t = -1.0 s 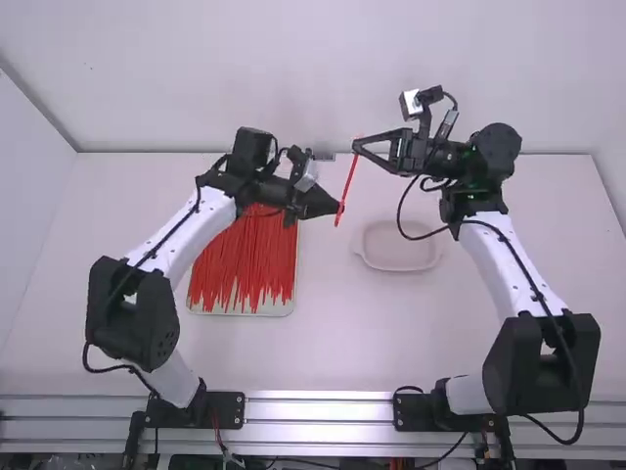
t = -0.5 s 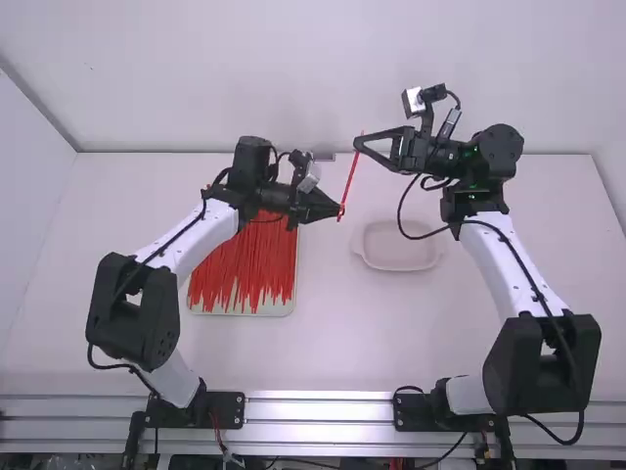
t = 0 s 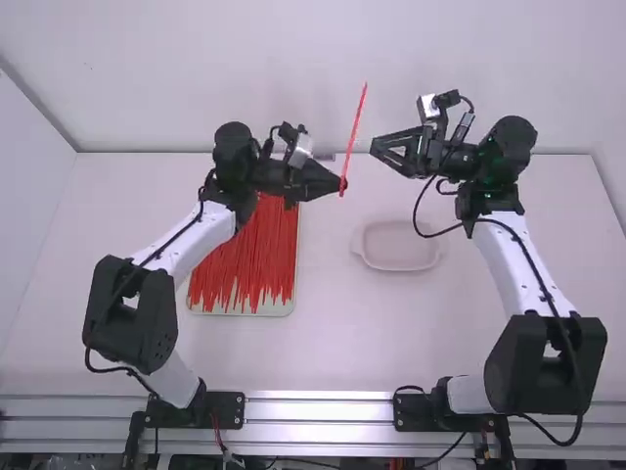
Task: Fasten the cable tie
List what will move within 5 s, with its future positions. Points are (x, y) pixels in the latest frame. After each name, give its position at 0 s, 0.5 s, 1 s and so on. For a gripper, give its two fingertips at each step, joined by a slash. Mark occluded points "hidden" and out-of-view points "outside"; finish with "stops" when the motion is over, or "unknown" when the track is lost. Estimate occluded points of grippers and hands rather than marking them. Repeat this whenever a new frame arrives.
red cable tie: (353, 140) (352, 137) (352, 132) (363, 126) (392, 154) (401, 186) (401, 205) (400, 221) stops
robot's left gripper: (346, 184)/(346, 184) (346, 175)/(346, 175) (348, 174)/(348, 174) (351, 158)/(350, 188) (324, 167)/(331, 182) (306, 182)/(313, 188) (299, 190)/(309, 195) (277, 197)/(291, 197) (264, 212)/(282, 205) (256, 197)/(278, 197) (248, 200)/(269, 207)
robot's right gripper: (372, 144)/(370, 149) (348, 158)/(347, 160) (343, 158)/(342, 159) (346, 160)/(346, 160) (380, 176)/(380, 176) (393, 212)/(393, 212) (395, 224)/(395, 224) (391, 234)/(395, 235) (379, 244)/(415, 248) (380, 223)/(419, 224) (430, 220)/(462, 221)

